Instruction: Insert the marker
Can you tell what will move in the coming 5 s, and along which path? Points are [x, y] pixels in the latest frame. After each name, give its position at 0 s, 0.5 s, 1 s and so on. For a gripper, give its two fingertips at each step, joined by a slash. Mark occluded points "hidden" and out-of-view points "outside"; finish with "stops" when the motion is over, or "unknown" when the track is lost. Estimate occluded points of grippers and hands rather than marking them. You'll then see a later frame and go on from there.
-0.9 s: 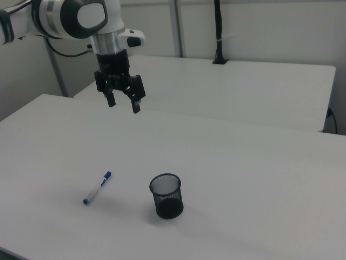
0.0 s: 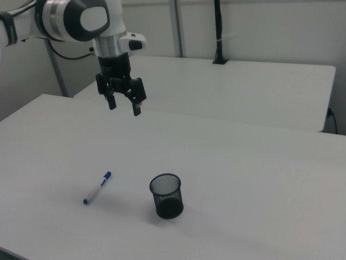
white marker with blue cap: [97, 188] [97, 188] [97, 188] [97, 188] [96, 188] [101, 169] [106, 148] [137, 131] [158, 135] [164, 154] [170, 170]
gripper: [138, 115]/[115, 109] [132, 129]/[109, 124] [113, 153]/[92, 150] [113, 170]/[95, 167] [109, 179]/[100, 178] [107, 178]/[103, 177] [113, 144]/[109, 144] [149, 110]/[145, 109] [170, 116]/[166, 115] [169, 136]/[164, 136] [173, 150]/[169, 150]

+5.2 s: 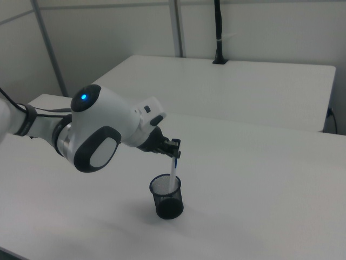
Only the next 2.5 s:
white marker with blue cap: [173, 177] [171, 182] [169, 188] [168, 191] stops
gripper: [178, 154]/[174, 154] [183, 156]/[172, 155] [185, 157]/[161, 152] [158, 123]/[135, 114] [122, 110]/[100, 103] [124, 116]/[102, 111]

